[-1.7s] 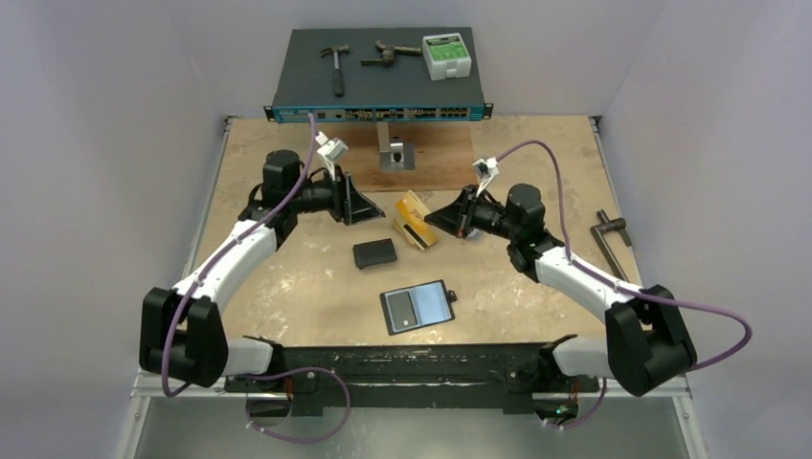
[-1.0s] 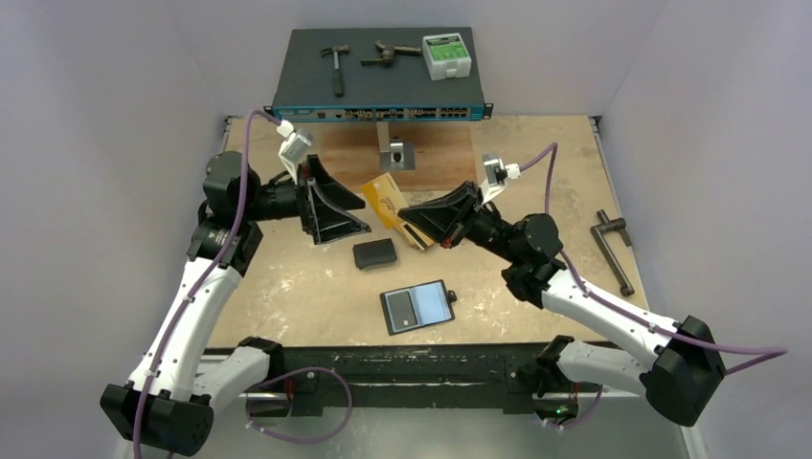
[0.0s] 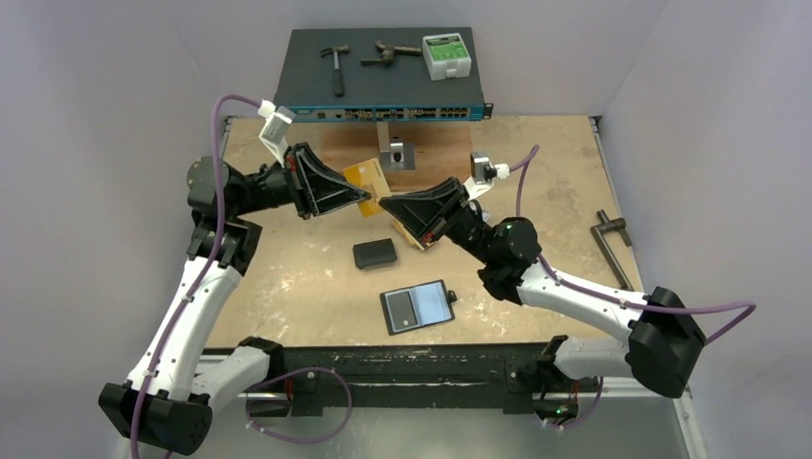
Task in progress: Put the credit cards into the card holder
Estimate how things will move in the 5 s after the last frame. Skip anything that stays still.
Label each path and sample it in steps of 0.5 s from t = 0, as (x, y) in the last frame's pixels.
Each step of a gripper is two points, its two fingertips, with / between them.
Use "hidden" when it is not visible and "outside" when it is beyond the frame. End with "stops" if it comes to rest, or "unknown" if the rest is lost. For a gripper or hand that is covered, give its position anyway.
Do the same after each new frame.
orange credit card: (368, 186) (368, 191) (367, 196) (367, 200) (371, 205) (408, 258) (437, 283) (446, 286) (450, 293) (449, 298) (434, 296)
robot's left gripper: (367, 191)/(367, 192) (366, 193)/(366, 194) (366, 203)/(366, 204) (366, 203)/(366, 204) (368, 208)/(368, 209) (357, 206)/(370, 225) (366, 254)/(375, 271) (389, 272)/(392, 292) (394, 284)/(389, 307) (398, 282)/(390, 302) (400, 278)/(393, 296)
robot's right gripper: (382, 197)/(382, 197) (374, 198)/(376, 187) (377, 192)/(378, 181) (376, 199)/(377, 196) (374, 203)/(374, 202) (407, 244)/(408, 244) (437, 280)/(439, 280) (447, 285)/(448, 285) (450, 292)/(451, 292) (445, 297)/(446, 297) (435, 292)/(436, 292)

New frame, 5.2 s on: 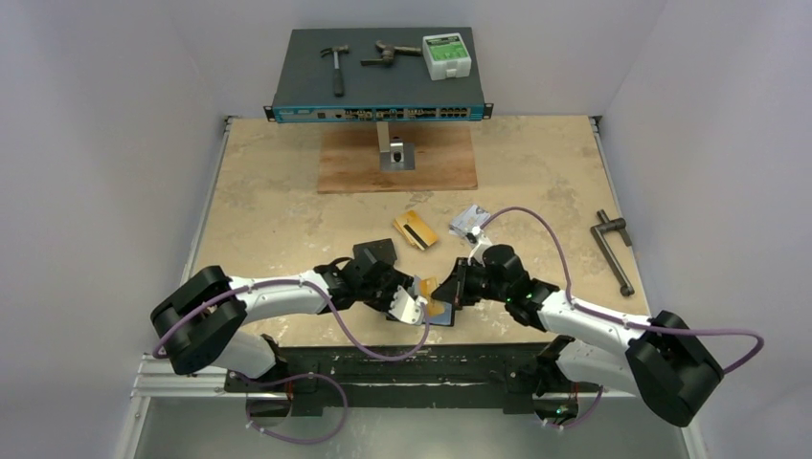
robot's left gripper: (399, 278)/(393, 295) (397, 280)/(391, 294) (385, 270)/(379, 283) (400, 280)/(388, 292) (404, 293)/(393, 299) (399, 293)/(389, 299) (395, 290)/(384, 296) (390, 280)/(380, 287) (396, 278)/(386, 285) (409, 287)/(400, 291) (409, 286)/(400, 291)

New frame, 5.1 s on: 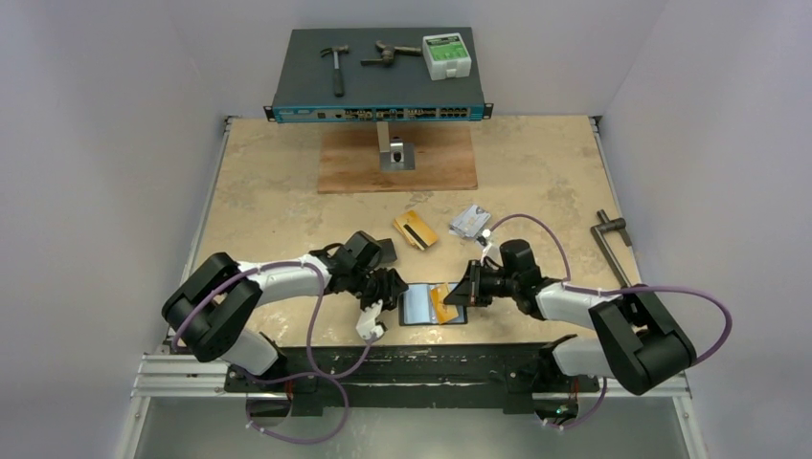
robot's right gripper: (444, 299)/(445, 300) (443, 299)/(443, 299) (441, 300)/(441, 300) (441, 298)/(442, 298) (444, 293)/(445, 293) (442, 296)/(443, 296) (439, 305)/(442, 306) (442, 311)/(444, 311) (439, 311)/(442, 312) (429, 308)/(444, 311) (422, 307)/(448, 309)

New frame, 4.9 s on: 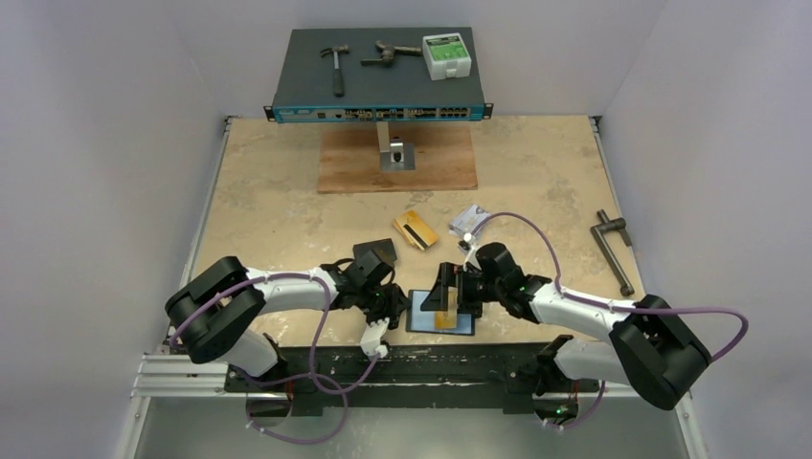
orange credit card: (445, 311) (443, 309) (455, 313) (459, 317) (452, 309) (448, 307) (448, 308) (453, 306) (456, 299) stops
open black card holder with blue sleeves: (440, 312) (439, 312) (453, 315) (455, 318) (447, 310) (441, 306) (441, 306) (445, 302) stops
robot's left gripper: (410, 305)/(408, 305) (409, 304)/(407, 304) (410, 302)/(409, 303) (409, 294)/(408, 295) (393, 277)/(392, 277) (392, 279)/(391, 279) (396, 283)/(395, 284) (407, 291)/(406, 292) (415, 291)/(413, 292) (423, 289)/(420, 290) (419, 295)/(415, 297)
robot's right gripper: (423, 306)/(448, 309) (414, 307)/(442, 309) (425, 311)/(456, 312) (439, 314)/(456, 316) (427, 296)/(445, 298) (441, 303)/(454, 304) (451, 306)/(453, 306) (458, 306)/(459, 306) (463, 297)/(464, 297) stops

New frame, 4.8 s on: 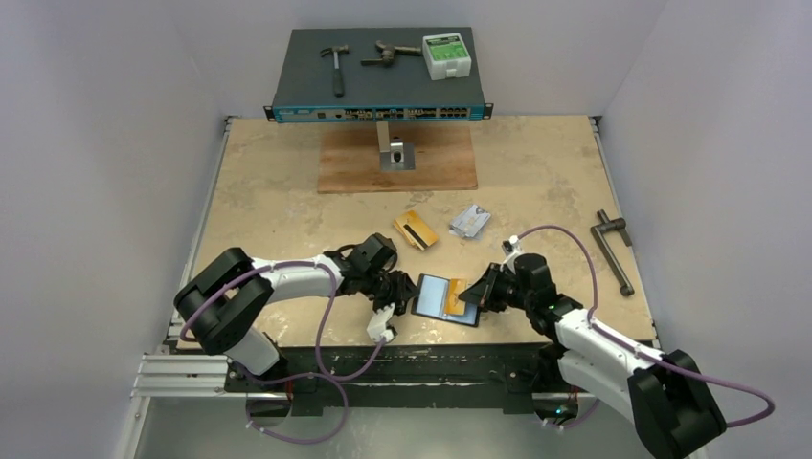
robot's left gripper: (420, 294)/(416, 295) (418, 299)/(414, 300) (418, 304)/(415, 305) (414, 310)/(412, 310) stops

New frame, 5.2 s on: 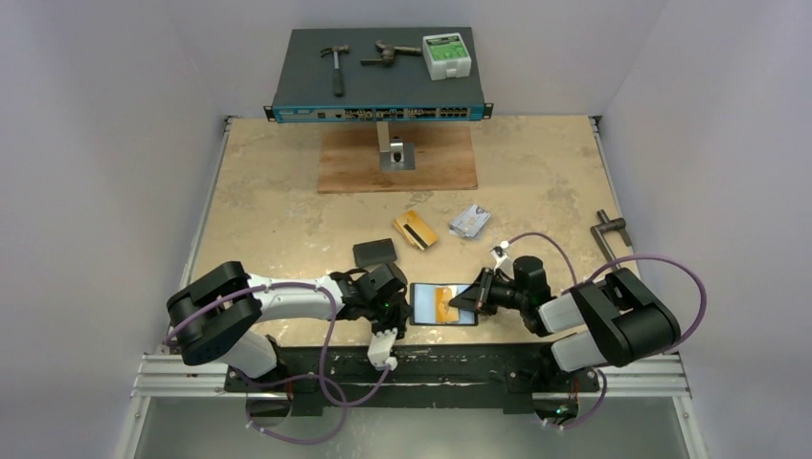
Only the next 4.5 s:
robot's right gripper: (449, 301)/(450, 302) (448, 301)/(448, 301) (442, 302)/(445, 303) (424, 301)/(443, 302) (415, 305)/(441, 304) (409, 316)/(438, 308) (405, 322)/(433, 310) (417, 312)/(442, 305) (413, 317)/(437, 311) (410, 319)/(433, 313)

